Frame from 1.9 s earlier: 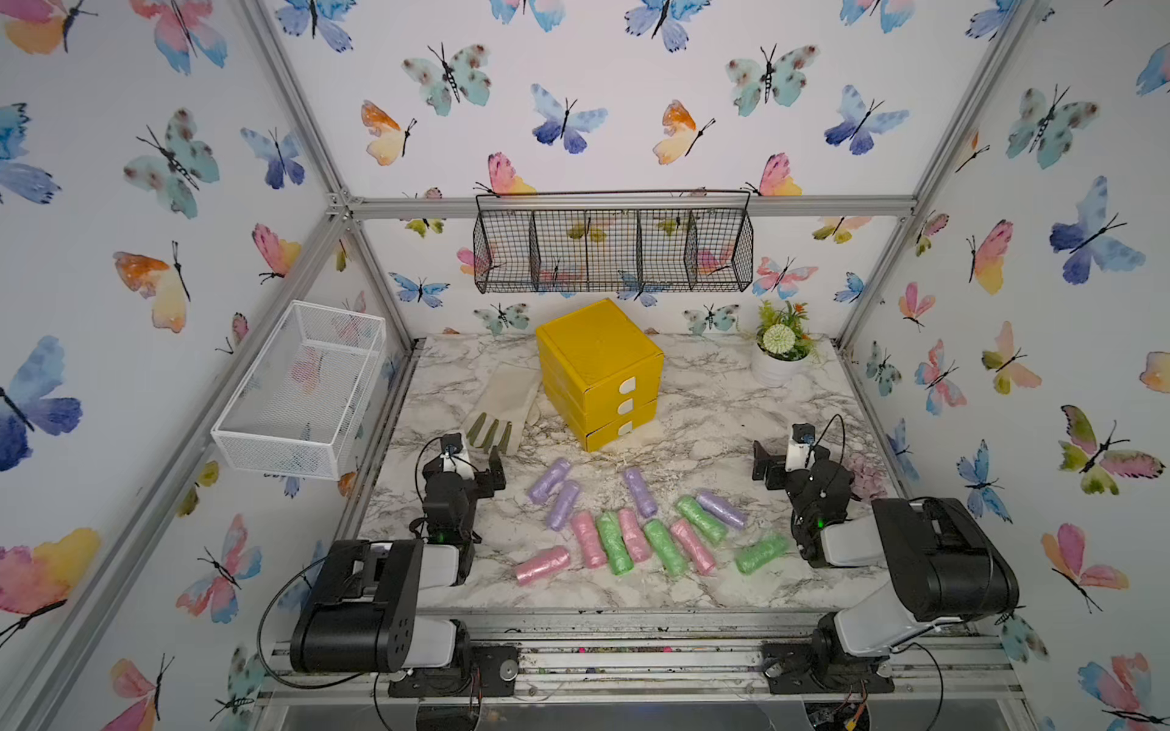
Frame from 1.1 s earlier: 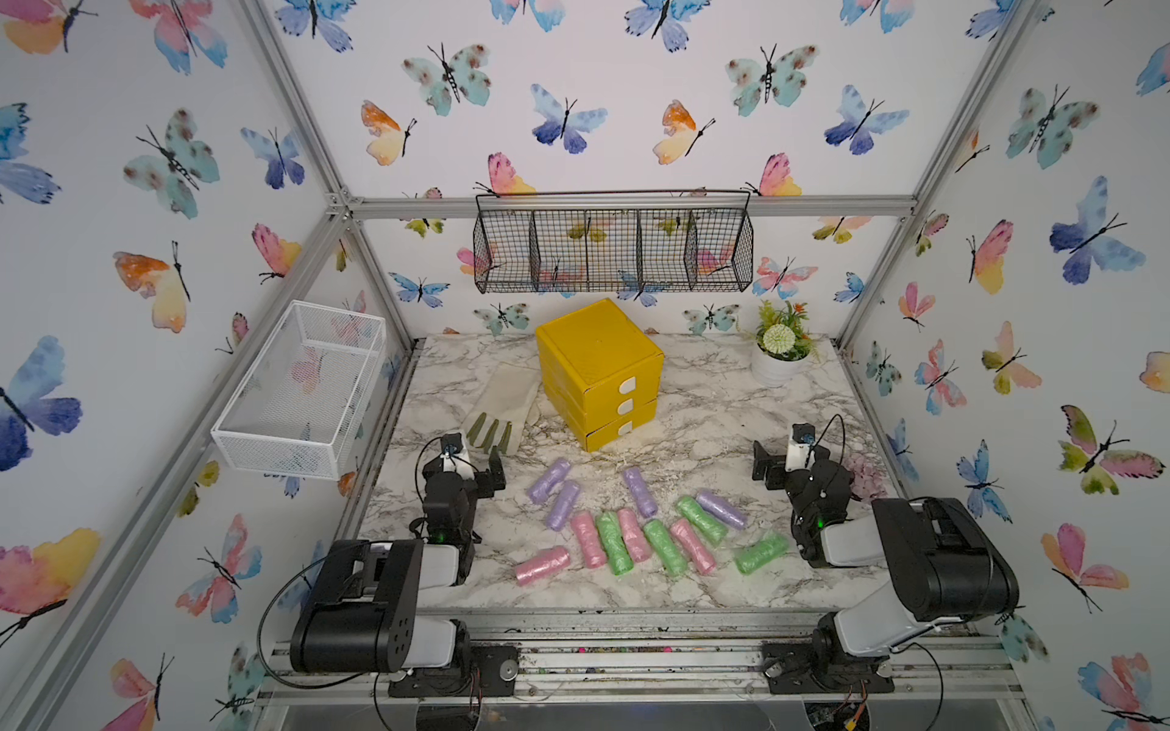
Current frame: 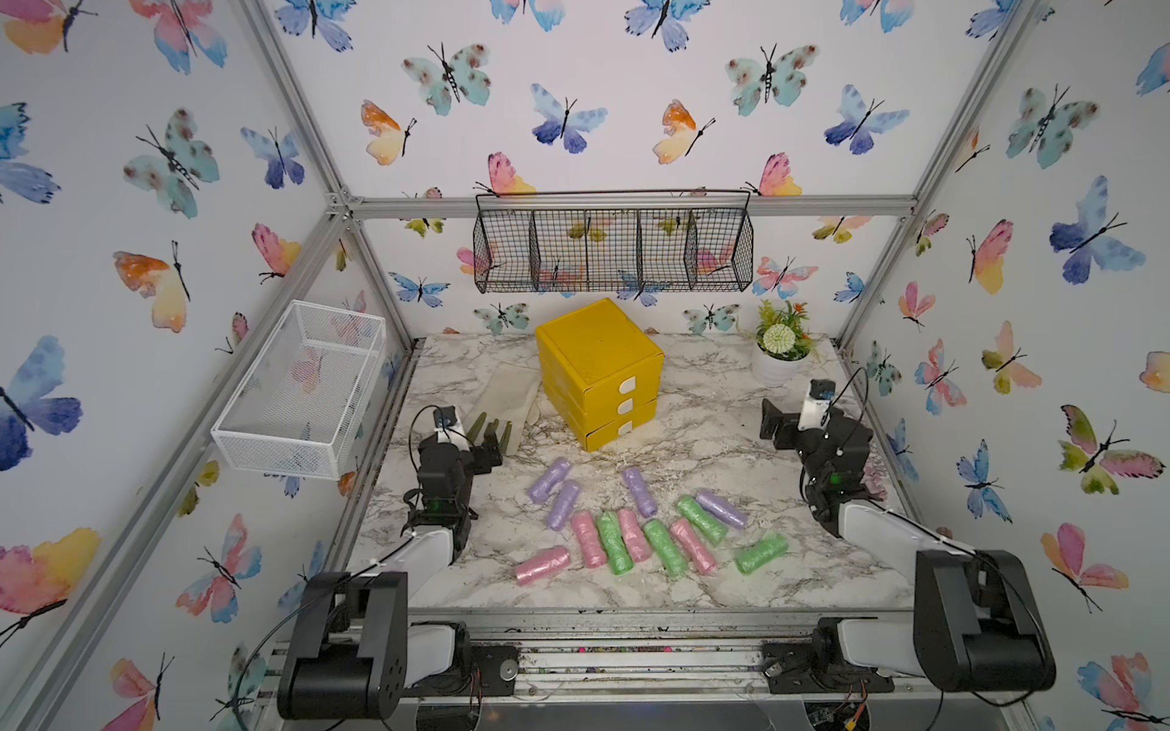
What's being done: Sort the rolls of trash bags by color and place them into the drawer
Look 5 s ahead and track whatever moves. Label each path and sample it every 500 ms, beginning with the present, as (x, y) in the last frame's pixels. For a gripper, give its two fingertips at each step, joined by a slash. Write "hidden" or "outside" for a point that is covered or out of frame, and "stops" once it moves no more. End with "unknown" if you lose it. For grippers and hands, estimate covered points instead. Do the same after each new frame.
left gripper: (459, 431)/(494, 431) (498, 353)/(526, 351) (538, 348)/(558, 354) (554, 346)/(570, 357) (556, 344)/(571, 357) (558, 341)/(573, 356) stops
right gripper: (764, 400)/(795, 406) (757, 363)/(783, 371) (714, 379)/(741, 377) (675, 385)/(700, 377) (643, 377)/(665, 370) (628, 375)/(645, 372) (626, 376)/(639, 379) (626, 378)/(637, 384) (637, 391)/(647, 394) (644, 387)/(658, 390) (642, 372)/(657, 380)

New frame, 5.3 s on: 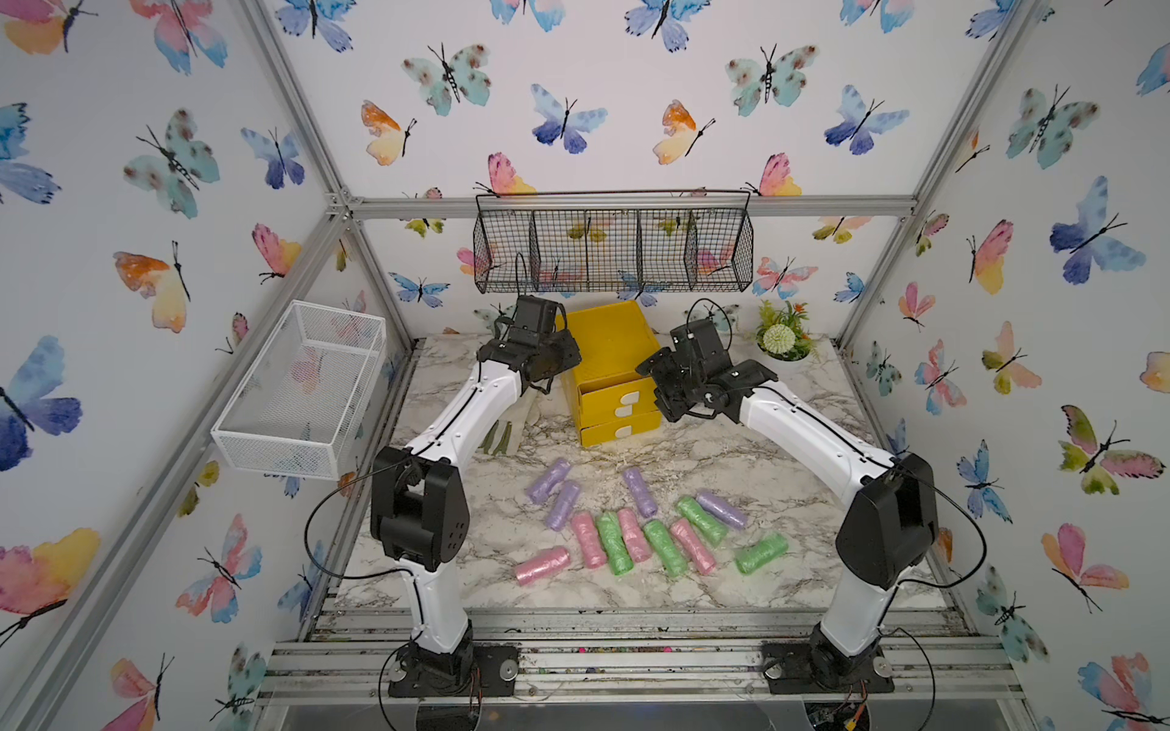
yellow drawer with white handle: (614, 369) (615, 370) (617, 374) (624, 389) (629, 400) stops
right gripper: (636, 369)/(649, 380) (638, 373)/(650, 384) (643, 382)/(654, 391) (652, 400)/(664, 405) (660, 411)/(672, 416) (666, 414)/(677, 420) (668, 416)/(679, 421) (662, 406)/(675, 413) (648, 409)/(663, 415) (654, 416)/(667, 420) (666, 412)/(680, 417)

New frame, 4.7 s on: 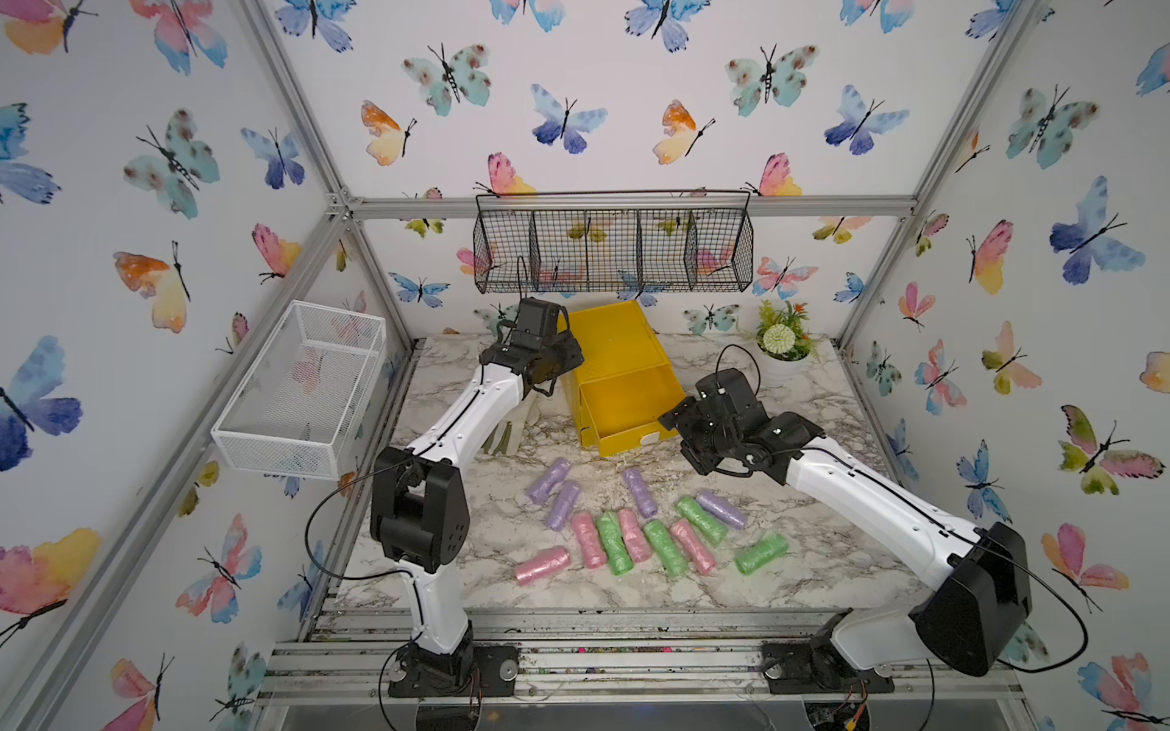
pink trash bag roll: (693, 545) (693, 545) (693, 545) (693, 545) (693, 545) (693, 545) (693, 545) (692, 546) (692, 546) (697, 528) (710, 462)
left gripper: (565, 336)/(581, 356) (567, 340)/(583, 360) (572, 347)/(585, 371) (536, 376)/(550, 397) (521, 422)/(533, 445) (516, 442)/(526, 466) (514, 444)/(525, 471) (514, 449)/(525, 476) stops
right gripper: (658, 418)/(671, 422) (671, 408)/(686, 413) (698, 406)/(707, 428) (710, 441)/(716, 461) (702, 498)/(714, 512) (693, 526)/(709, 538) (687, 535)/(705, 543) (684, 543)/(703, 543) (684, 546)/(703, 542) (691, 529)/(707, 524) (706, 464)/(721, 460)

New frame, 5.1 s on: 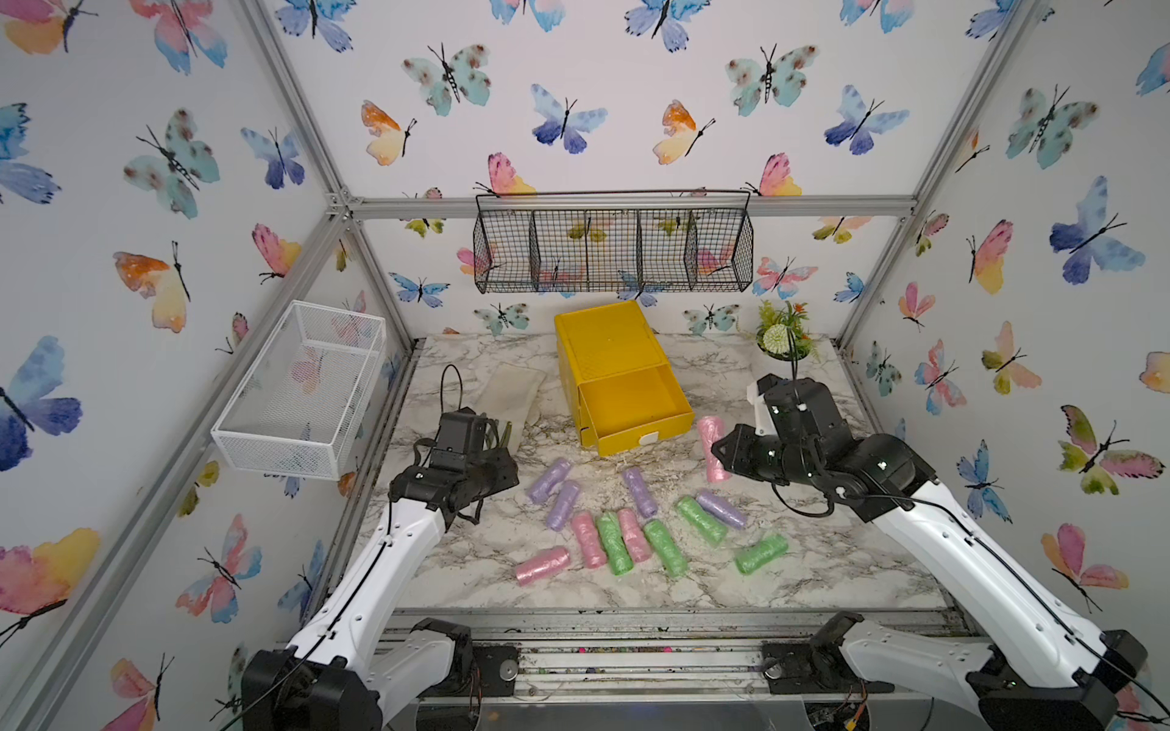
pink trash bag roll: (713, 448) (660, 402) (652, 397) (644, 392) (643, 392) (639, 390) (636, 386) (634, 390) (639, 391) stops
right gripper: (709, 450)/(724, 446) (658, 404)/(671, 406) (650, 395)/(662, 402) (642, 386)/(653, 399) (639, 383)/(652, 400) (634, 380)/(647, 397) (631, 375)/(644, 395) (630, 374)/(645, 398) (646, 366)/(659, 391) (671, 353)/(678, 378) (719, 367)/(722, 397)

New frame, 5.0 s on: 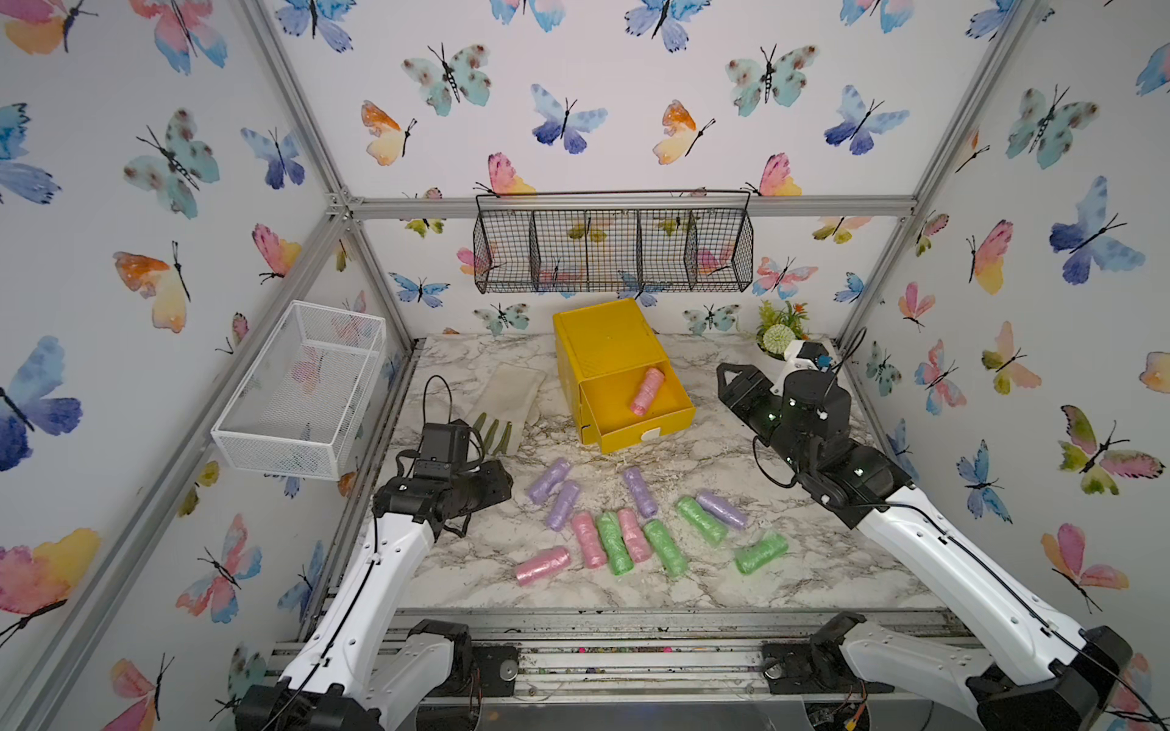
pink trash bag roll: (541, 565) (541, 565) (543, 567) (543, 568) (548, 570) (551, 572) (552, 573) (553, 557) (568, 494) (605, 435) (634, 387)
left gripper: (499, 464)/(510, 492) (548, 517)/(554, 543) (550, 546)/(561, 565) (547, 556)/(565, 572) (545, 561)/(567, 576) (543, 565)/(565, 576) (543, 566)/(565, 577) (544, 551)/(566, 561) (559, 490)/(580, 500) (600, 429)/(616, 443) (632, 380)/(645, 396)
right gripper: (718, 367)/(722, 397) (728, 400)/(733, 428) (726, 408)/(729, 435) (724, 411)/(728, 439) (722, 415)/(726, 440) (722, 417)/(726, 442) (722, 417)/(726, 442) (723, 416)/(727, 442) (730, 414)/(735, 442) (737, 419)/(742, 447) (742, 422)/(748, 451)

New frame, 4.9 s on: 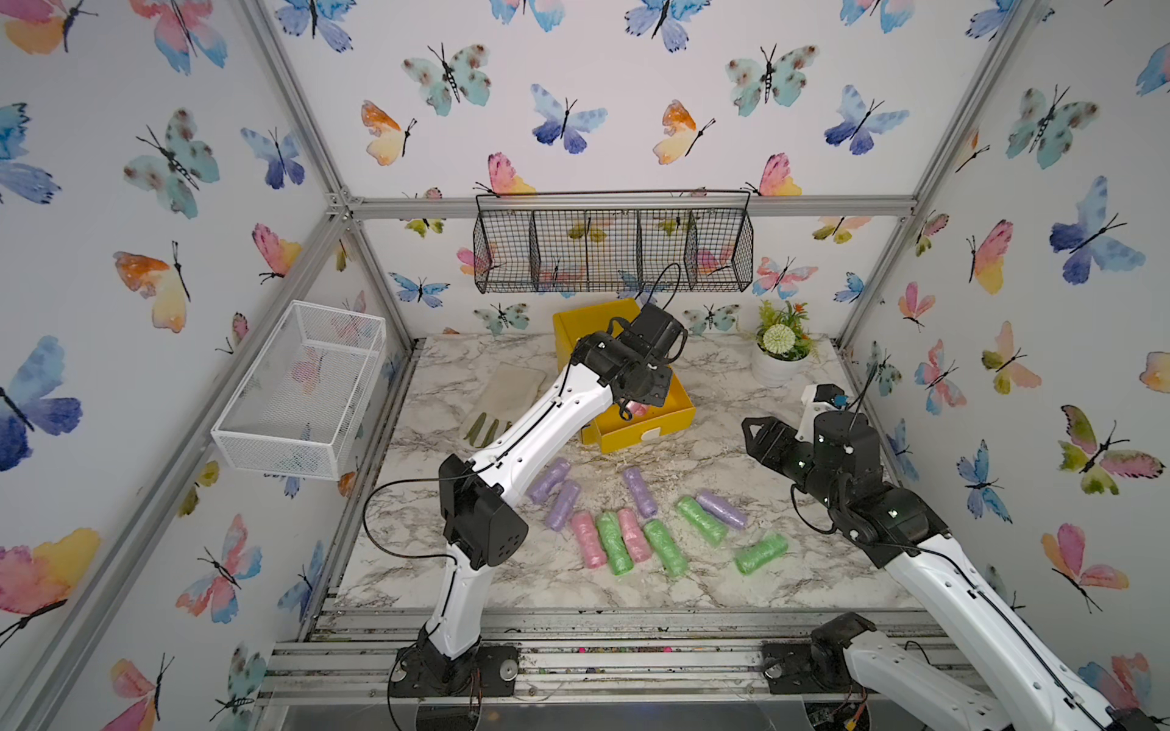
left gripper: (633, 380)/(645, 397) (632, 379)/(644, 395) (631, 377)/(642, 394) (630, 376)/(641, 392) (627, 373)/(638, 391) (623, 370)/(636, 392) (623, 369)/(641, 393) (627, 368)/(648, 392) (601, 377)/(622, 404) (534, 401)/(548, 438) (508, 448)/(521, 479)
right gripper: (742, 422)/(748, 451) (742, 422)/(748, 451) (742, 422)/(748, 451) (742, 422)/(748, 451) (742, 422)/(748, 451) (742, 422)/(748, 451) (742, 422)/(748, 451) (742, 422)/(748, 451) (733, 426)/(741, 454) (712, 438)/(725, 464) (695, 490)/(717, 512)

